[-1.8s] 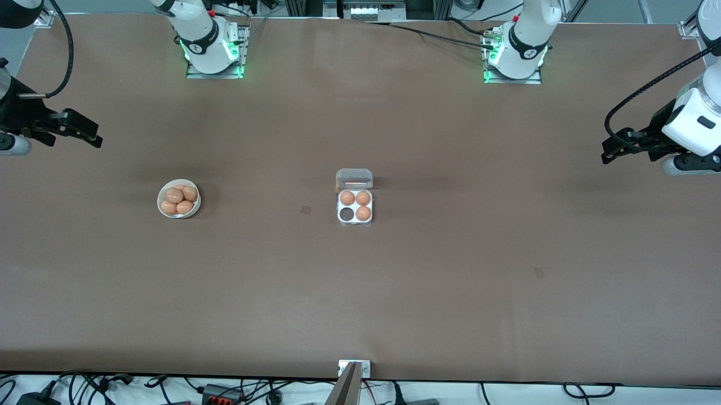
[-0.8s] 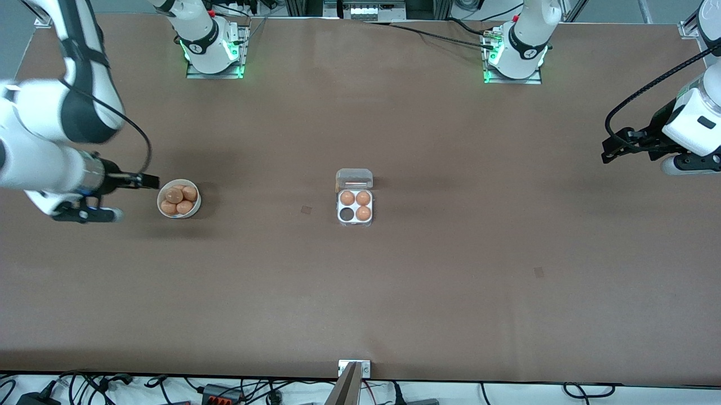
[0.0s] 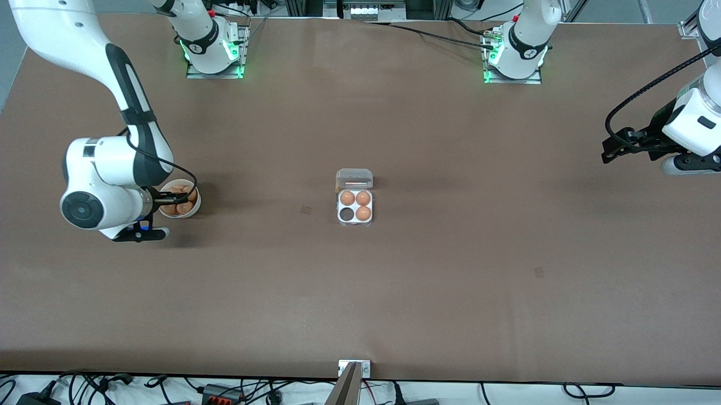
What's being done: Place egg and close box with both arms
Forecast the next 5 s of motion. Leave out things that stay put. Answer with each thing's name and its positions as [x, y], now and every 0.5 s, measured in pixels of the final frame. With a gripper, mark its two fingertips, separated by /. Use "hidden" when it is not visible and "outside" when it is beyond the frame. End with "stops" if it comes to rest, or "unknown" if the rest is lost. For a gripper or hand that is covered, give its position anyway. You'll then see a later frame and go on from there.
brown egg: [175, 196] [175, 196] [175, 196] [181, 197] [201, 201] [221, 205] [250, 207] [295, 208] [341, 209] [348, 211] [347, 213]
robot's left gripper: [605, 160]/[649, 157] [605, 160]/[649, 157] [605, 160]/[649, 157] [598, 160]/[641, 158] [597, 160]/[633, 159] [604, 160]/[617, 159] [609, 157]/[609, 157] stops
robot's right gripper: [148, 197]/[181, 196] [153, 197]/[185, 196] [158, 198]/[186, 197] [165, 198]/[181, 198] [164, 202]/[180, 200] [184, 209]/[202, 205] [251, 223]/[269, 218] [318, 223]/[335, 219] [339, 220]/[354, 216] stops

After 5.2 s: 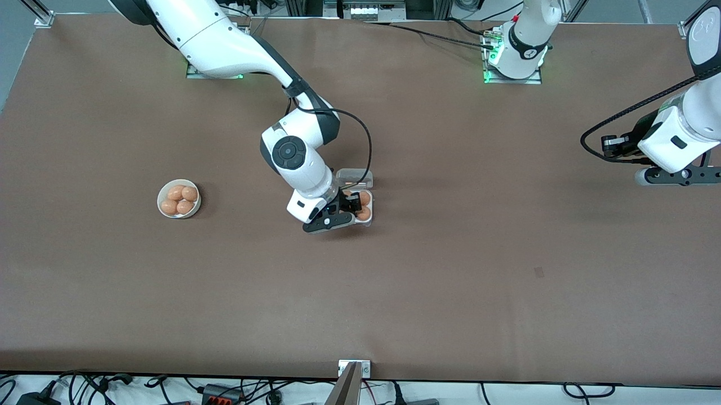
clear plastic egg box lid: [354, 179] [354, 179] [354, 179] [354, 179] [354, 179] [354, 179] [354, 179] hidden hidden hidden [355, 204]
robot's left gripper: [607, 156]/[607, 156] [604, 154]/[604, 154] [552, 143]/[552, 143] [467, 136]/[467, 136] [413, 151]/[413, 151] [381, 162]/[381, 162] [365, 160]/[366, 160] [351, 162]/[351, 162] [351, 170]/[351, 170] [350, 181]/[350, 181] [346, 192]/[346, 192]
robot's right gripper: [335, 219]/[354, 214] [287, 217]/[320, 213] [170, 213]/[208, 216] [96, 206]/[134, 212] [30, 193]/[75, 198] [39, 163]/[83, 167] [44, 153]/[88, 155] [45, 152]/[90, 154] stops

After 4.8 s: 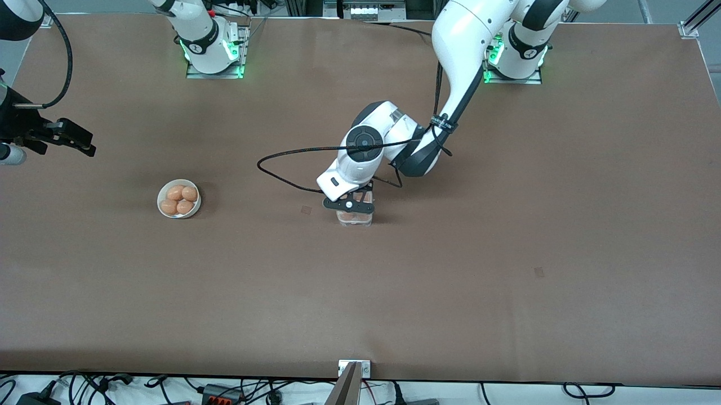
robot's left gripper: [345, 190]/[345, 190] [348, 196]/[349, 196] [354, 210]/[354, 210] [400, 206]/[400, 206] [471, 187]/[471, 187] [514, 161]/[514, 162] [525, 153]/[527, 153] [530, 152]/[558, 156] [577, 163]/[618, 159] [588, 162]/[631, 157] [591, 162]/[633, 157]

